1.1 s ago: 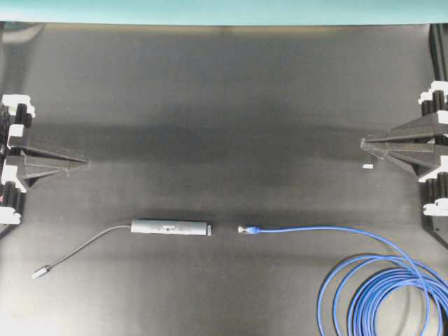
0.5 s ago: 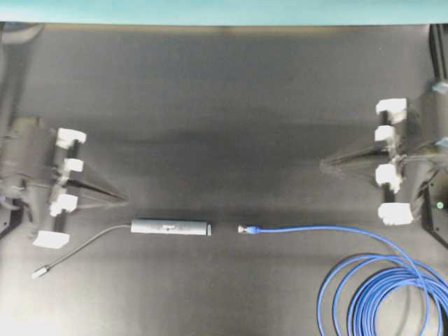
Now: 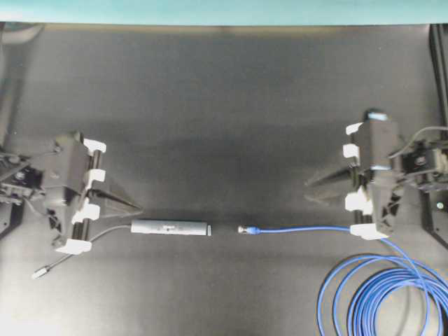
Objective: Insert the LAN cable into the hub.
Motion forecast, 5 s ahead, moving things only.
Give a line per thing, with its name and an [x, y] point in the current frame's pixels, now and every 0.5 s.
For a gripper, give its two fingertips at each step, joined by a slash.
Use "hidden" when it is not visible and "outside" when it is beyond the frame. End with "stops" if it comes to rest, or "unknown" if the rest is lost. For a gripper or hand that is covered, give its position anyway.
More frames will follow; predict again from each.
silver USB hub: [169, 227] [169, 227] [169, 227] [168, 224] [169, 229] [172, 231] [172, 231] [172, 231] [173, 231] [179, 231] [180, 229]
left gripper: [142, 209]/[142, 212] [157, 211]/[157, 229] [173, 214]/[171, 245] [179, 214]/[178, 235] [180, 222]/[179, 238] [183, 223]/[183, 240] [183, 223]/[183, 240] [183, 223]/[183, 240] [184, 223]/[184, 240] [191, 223]/[190, 240] [192, 221]/[191, 238]
right gripper: [306, 184]/[306, 197] [293, 190]/[293, 215] [280, 196]/[280, 232] [277, 199]/[278, 236] [273, 204]/[273, 241] [259, 212]/[257, 247] [256, 218]/[252, 246] [253, 223]/[250, 242] [254, 235]/[252, 242] [238, 236]/[237, 242] [234, 231]/[233, 239]

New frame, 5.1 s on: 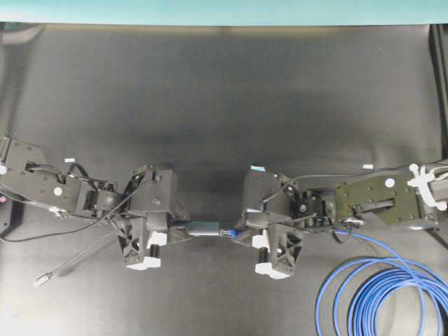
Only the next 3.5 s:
silver USB hub: [181, 228] [181, 229] [187, 228] [194, 230] [197, 228] [190, 225] [186, 221] [187, 218]
left gripper: [192, 220]/[192, 237] [192, 222]/[191, 239] [197, 221]/[196, 238] [205, 223]/[204, 239] [207, 221]/[206, 237] [201, 218]/[200, 234] [198, 214]/[196, 231] [196, 211]/[194, 228]
right gripper: [233, 230]/[232, 239] [232, 230]/[231, 239] [235, 229]/[234, 237] [238, 231]/[237, 239] [238, 231]/[236, 238] [232, 225]/[230, 232] [229, 221]/[227, 229] [229, 216]/[226, 236]

